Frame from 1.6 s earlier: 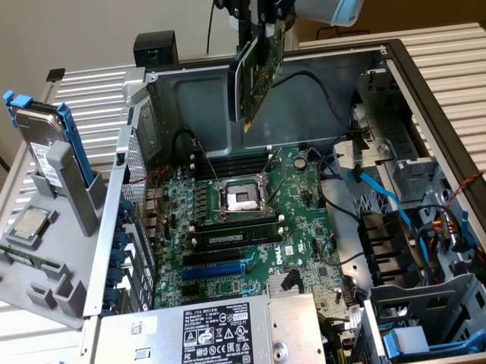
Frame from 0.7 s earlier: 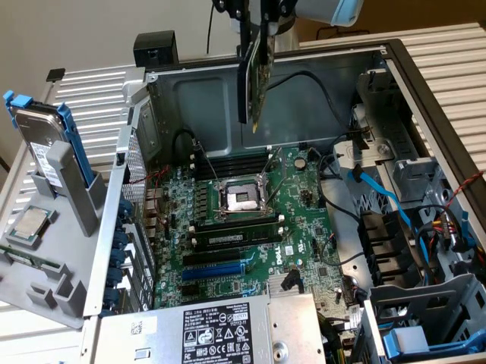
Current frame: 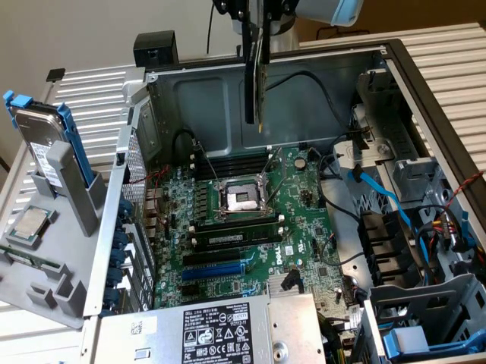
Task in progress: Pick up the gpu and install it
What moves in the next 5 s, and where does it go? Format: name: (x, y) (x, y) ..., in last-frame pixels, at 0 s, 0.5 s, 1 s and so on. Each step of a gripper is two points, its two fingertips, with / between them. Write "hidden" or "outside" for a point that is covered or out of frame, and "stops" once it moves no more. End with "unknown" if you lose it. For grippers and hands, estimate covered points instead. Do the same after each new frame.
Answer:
Quadro graphics card: (257, 69) (259, 68) (260, 67) (258, 67) (255, 66) (253, 66) (251, 65) (248, 64) (246, 63) stops
black two-finger gripper: (250, 64)/(265, 64) (251, 62)/(267, 62) (252, 61)/(268, 61) (250, 62)/(265, 61) (248, 62)/(263, 60) (246, 62)/(261, 60) (245, 62)/(259, 59) (244, 62)/(258, 59) stops

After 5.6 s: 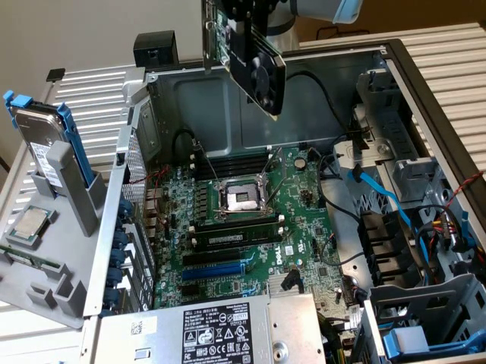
Quadro graphics card: (245, 61) (245, 60) (245, 59) (244, 57) (243, 56) (243, 54) (242, 53) (240, 52) stops
black two-finger gripper: (244, 61)/(256, 56) (245, 60)/(256, 55) (246, 59)/(256, 54) (246, 58)/(255, 52) (246, 56)/(254, 51) (245, 55)/(253, 49) (245, 53)/(252, 47) stops

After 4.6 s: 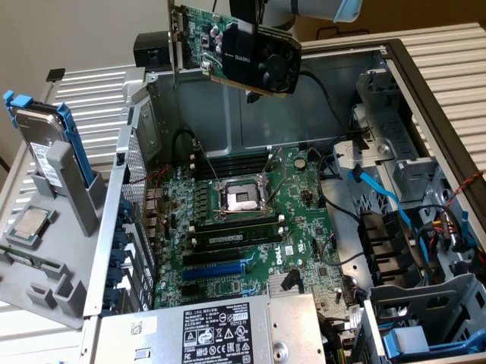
black two-finger gripper: (244, 52)/(248, 45) (246, 52)/(250, 45) (250, 53)/(253, 46) (253, 53)/(255, 47) (255, 54)/(256, 48) (256, 55)/(256, 48) (257, 56)/(257, 49) (257, 56)/(257, 49) stops

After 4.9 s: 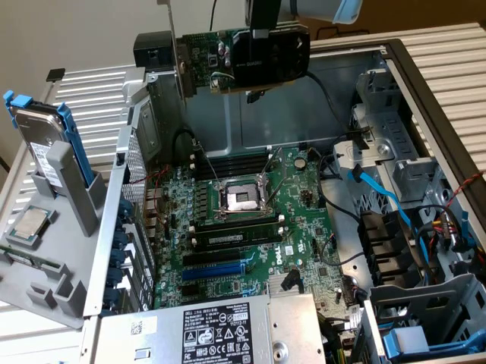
Quadro graphics card: (241, 60) (242, 64) (243, 69) (243, 73) (243, 77) (240, 80) (239, 81) (236, 86) (233, 96) (231, 107) (229, 120)
black two-finger gripper: (259, 58)/(258, 52) (259, 63)/(258, 56) (259, 67)/(258, 60) (259, 71)/(258, 64) (258, 75)/(258, 68) (256, 78)/(255, 71) (255, 81)/(254, 74) (253, 86)/(252, 79) (250, 96)/(249, 89) (247, 108)/(246, 101) (245, 121)/(244, 114)

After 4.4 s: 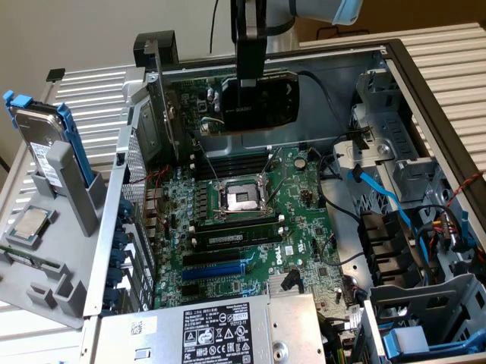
Quadro graphics card: (231, 105) (229, 118) (228, 131) (226, 144) (224, 157) (223, 166) (221, 173) (220, 180) (218, 186) (217, 189) (217, 192)
black two-finger gripper: (248, 105)/(247, 99) (246, 119)/(245, 112) (244, 132)/(243, 125) (242, 145)/(241, 138) (240, 158)/(239, 151) (238, 167)/(237, 161) (236, 176)/(235, 169) (235, 184)/(234, 177) (233, 191)/(232, 184) (232, 194)/(232, 187) (232, 196)/(231, 189)

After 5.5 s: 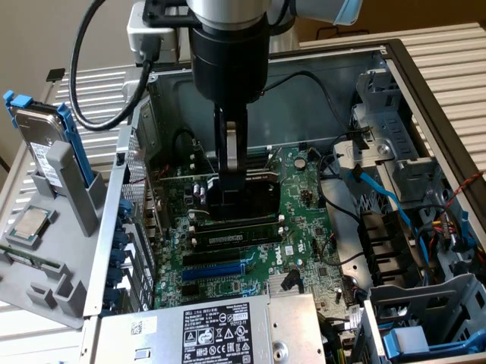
Quadro graphics card: (216, 199) (216, 208) (216, 216) (215, 221) (214, 227) (213, 232) (210, 235) (209, 236) stops
black two-finger gripper: (232, 203)/(232, 196) (232, 214)/(232, 207) (232, 222)/(231, 215) (231, 228)/(230, 221) (230, 234)/(229, 227) (229, 240)/(228, 233) (225, 242)/(225, 235) (223, 243)/(222, 237) (222, 244)/(221, 237) stops

